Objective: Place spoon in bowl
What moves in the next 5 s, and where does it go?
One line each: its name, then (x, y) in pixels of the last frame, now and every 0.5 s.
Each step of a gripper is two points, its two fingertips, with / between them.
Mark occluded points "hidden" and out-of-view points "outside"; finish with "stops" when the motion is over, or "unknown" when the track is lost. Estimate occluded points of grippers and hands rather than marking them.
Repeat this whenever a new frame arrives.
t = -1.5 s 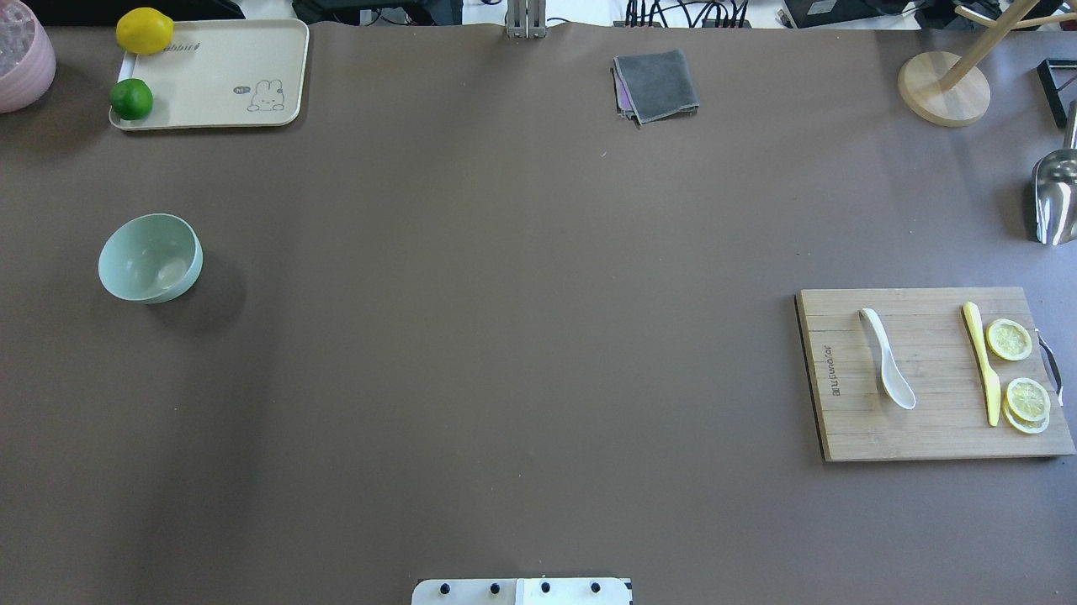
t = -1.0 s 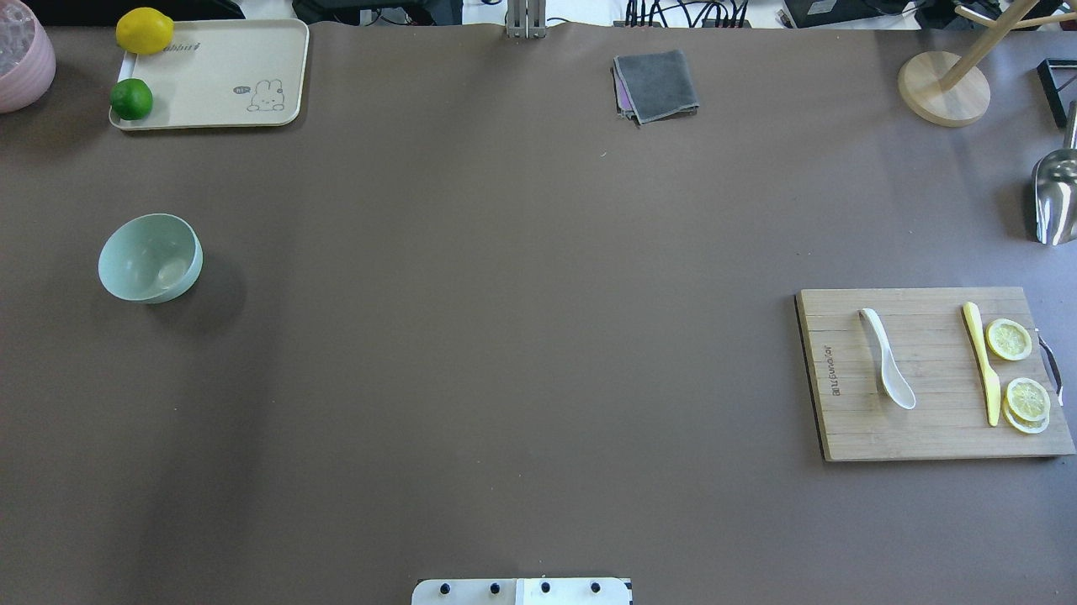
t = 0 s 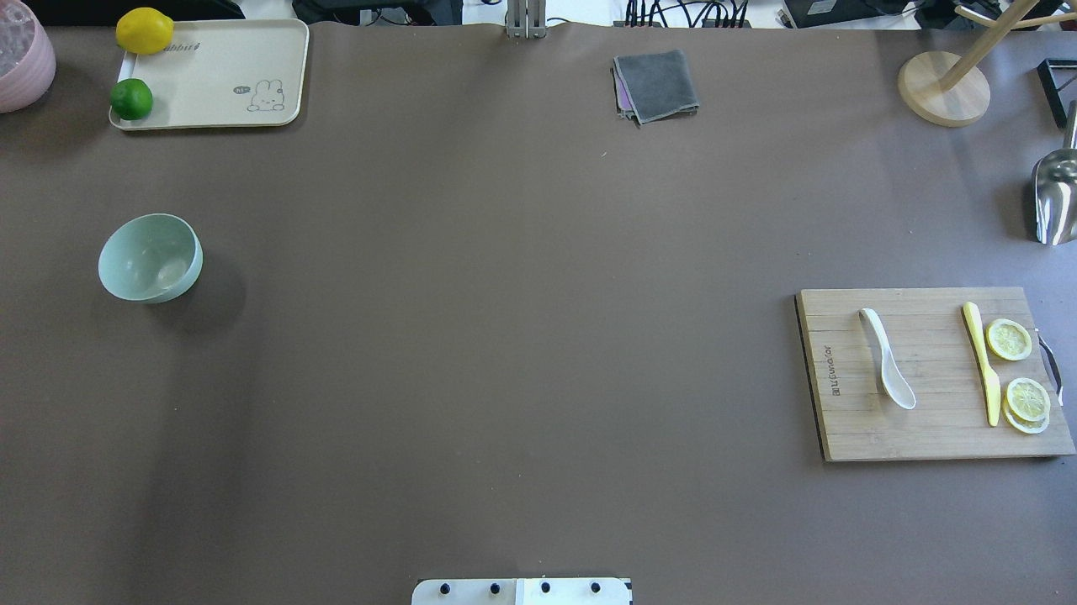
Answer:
light green bowl: (150, 259) (150, 259) (150, 259) (150, 259) (150, 259) (150, 259) (150, 259) (150, 259) (150, 259) (150, 259) (210, 252)
robot's left gripper: outside outside outside outside outside outside outside (30, 241)/(83, 247) (74, 238)/(121, 245) (98, 255)/(135, 261) (133, 249)/(136, 250)
robot's right gripper: outside outside outside outside outside outside outside (1023, 276)/(1074, 264) (990, 277)/(1041, 266) (983, 278)/(1034, 266) (973, 271)/(1025, 261)

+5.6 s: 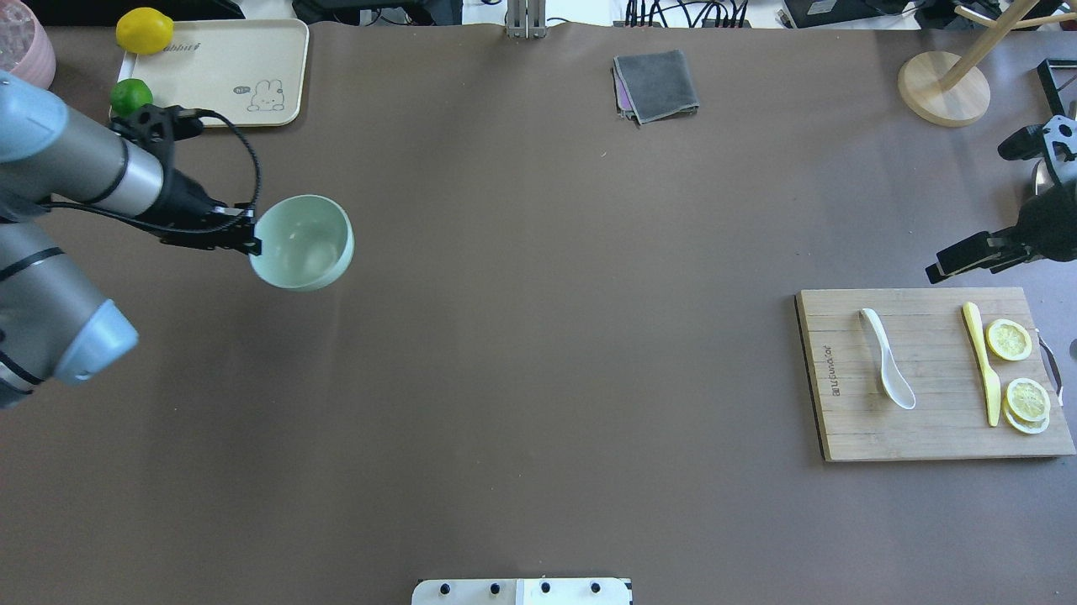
light green bowl: (301, 242) (453, 286) (514, 340) (537, 358) (545, 361) stops
white soup spoon: (890, 361) (890, 361) (890, 361) (890, 361) (890, 361) (890, 361) (889, 361) (821, 334) (710, 335) (601, 340) (566, 347)
robot's left gripper: (257, 250)/(259, 249) (409, 294)/(411, 293) (465, 347)/(467, 346) (488, 364)/(490, 364) (495, 368)/(498, 367) (499, 367)/(501, 367) (497, 366)/(508, 365) (432, 346)/(496, 341) (308, 315)/(374, 319) (237, 283)/(301, 292) (241, 277)/(303, 286)
robot's right gripper: (930, 276)/(986, 266) (881, 310)/(938, 298) (870, 335)/(926, 325) (860, 350)/(914, 343) (855, 348)/(904, 342) (857, 348)/(901, 343) (870, 348)/(884, 346) (811, 319)/(822, 319) (666, 297)/(677, 300) (588, 309)/(599, 314) (570, 321)/(584, 328)

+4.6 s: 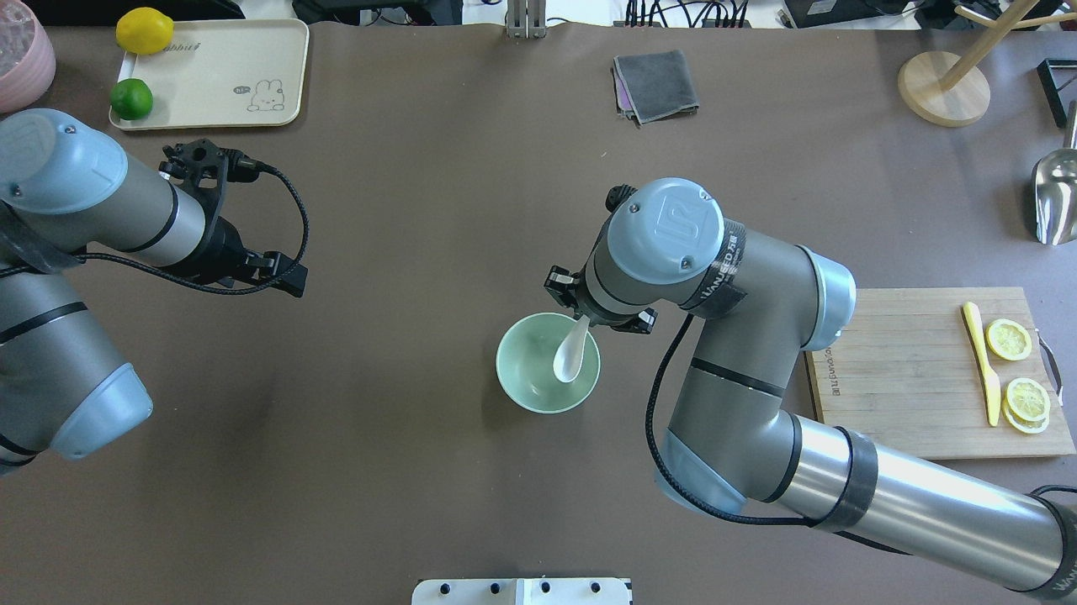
robot's left gripper: (238, 280)/(301, 290) (240, 275)/(302, 284) (185, 243)/(247, 255) (14, 207)/(78, 229) outside outside outside outside outside outside outside
robot's right gripper: (580, 314)/(591, 318) (565, 319)/(590, 331) (585, 294)/(648, 319) (797, 262)/(870, 268) (1027, 248)/outside outside outside outside outside outside outside

